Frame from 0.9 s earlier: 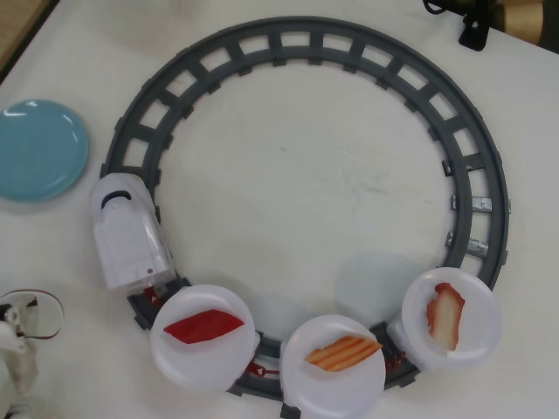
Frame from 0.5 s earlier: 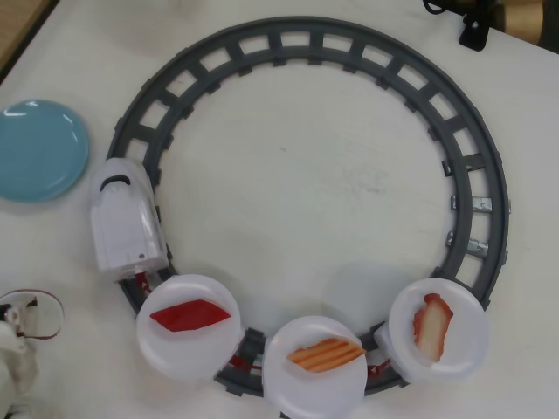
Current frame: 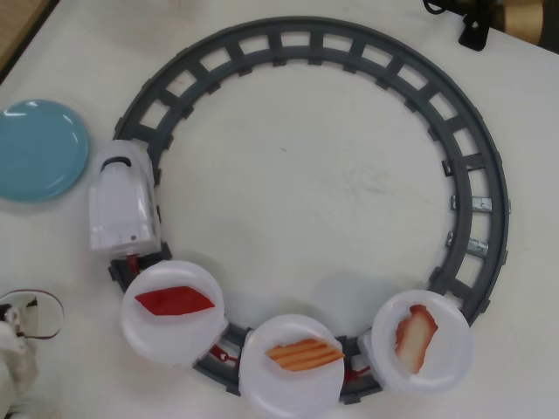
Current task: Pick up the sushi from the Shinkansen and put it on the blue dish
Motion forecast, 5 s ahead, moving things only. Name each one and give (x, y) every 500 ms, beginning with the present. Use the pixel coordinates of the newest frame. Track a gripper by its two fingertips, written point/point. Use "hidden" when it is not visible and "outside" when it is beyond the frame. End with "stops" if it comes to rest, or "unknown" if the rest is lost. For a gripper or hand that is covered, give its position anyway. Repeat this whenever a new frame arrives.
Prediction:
orange striped salmon sushi: (305, 355) (282, 352) (261, 347) (241, 340) (223, 330) (204, 319) (189, 308) (178, 299) (167, 291) (137, 266) (79, 218)
red tuna sushi: (175, 301) (160, 286) (148, 269) (139, 251) (132, 232) (126, 212) (124, 192) (124, 174) (124, 156) (127, 139) (133, 121)
red and white octopus sushi: (416, 339) (397, 347) (374, 355) (352, 361) (330, 362) (308, 361) (285, 357) (264, 352) (243, 346) (223, 338) (204, 326)
white toy Shinkansen locomotive: (124, 199) (122, 180) (123, 161) (127, 145) (133, 129) (141, 114) (151, 101) (163, 89) (175, 77) (188, 66) (204, 56)
first train car with white plate: (173, 313) (158, 297) (145, 279) (135, 262) (128, 244) (122, 225) (119, 206) (119, 188) (120, 169) (123, 151) (130, 134)
second train car with white plate: (292, 367) (269, 363) (246, 357) (226, 348) (207, 338) (189, 327) (174, 311) (161, 295) (148, 279) (137, 262) (129, 243)
third train car with white plate: (421, 341) (401, 351) (379, 360) (358, 365) (336, 367) (314, 368) (291, 366) (270, 361) (249, 356) (228, 348) (208, 336)
white robot gripper: (35, 298)/(31, 306) (35, 298)/(31, 306) (29, 289)/(28, 303) (11, 273)/(9, 296) (59, 241)/(50, 278) (115, 226)/(97, 272) (157, 237)/(133, 279) (159, 250)/(139, 284) (162, 263)/(144, 289) (139, 252)/(126, 274) (77, 202)/(71, 230)

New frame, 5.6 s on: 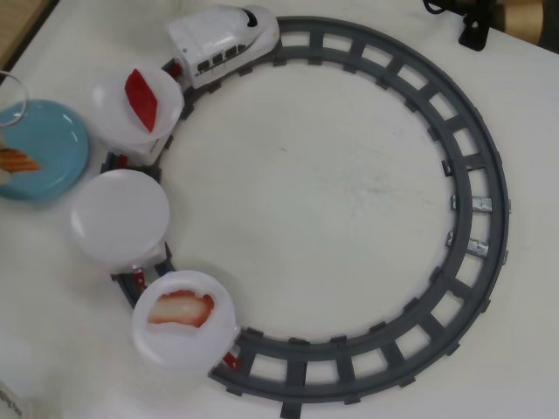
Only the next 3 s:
orange striped salmon sushi: (9, 161) (16, 151) (19, 147) stops
red tuna sushi: (141, 100) (151, 85) (162, 71) (175, 58) (188, 46) (203, 37) (219, 28)
red and white octopus sushi: (181, 311) (166, 295) (153, 279) (141, 260) (132, 242) (125, 222) (121, 202)
white toy Shinkansen locomotive: (224, 44) (239, 37) (256, 31) (275, 27) (293, 25) (312, 25) (330, 27)
first train car with white plate: (138, 113) (149, 98) (160, 83) (172, 70) (184, 58) (201, 46) (217, 37)
second train car with white plate: (121, 220) (118, 201) (117, 182) (119, 163) (123, 145) (129, 128) (138, 112)
third train car with white plate: (184, 322) (169, 308) (155, 292) (142, 275) (133, 257) (124, 237) (120, 218)
white robot gripper: (3, 143)/(6, 177) (9, 132)/(15, 170) (11, 114)/(17, 161) (6, 96)/(15, 147) outside (10, 248)/(9, 258) (38, 294)/(38, 303)

